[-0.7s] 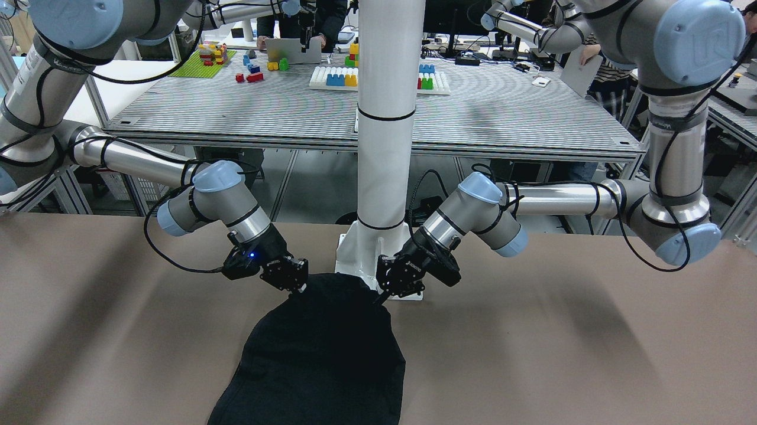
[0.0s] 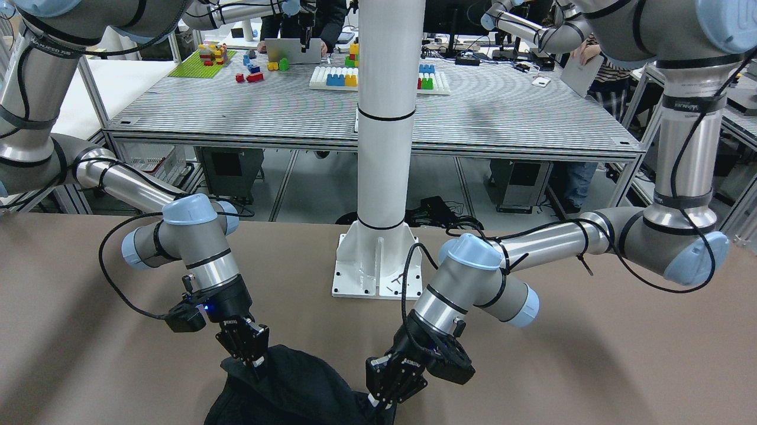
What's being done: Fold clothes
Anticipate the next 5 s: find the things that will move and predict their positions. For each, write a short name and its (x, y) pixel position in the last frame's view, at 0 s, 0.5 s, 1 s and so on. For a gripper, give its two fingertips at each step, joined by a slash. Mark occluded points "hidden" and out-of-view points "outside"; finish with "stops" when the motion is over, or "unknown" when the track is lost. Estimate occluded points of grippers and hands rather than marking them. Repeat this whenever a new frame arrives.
black garment: (295, 394) (296, 402) (298, 410) stops
left gripper: (254, 371)/(261, 367) (243, 396)/(251, 393) (234, 418)/(243, 417) (242, 410)/(267, 415) (248, 404)/(286, 413) outside outside outside outside outside outside

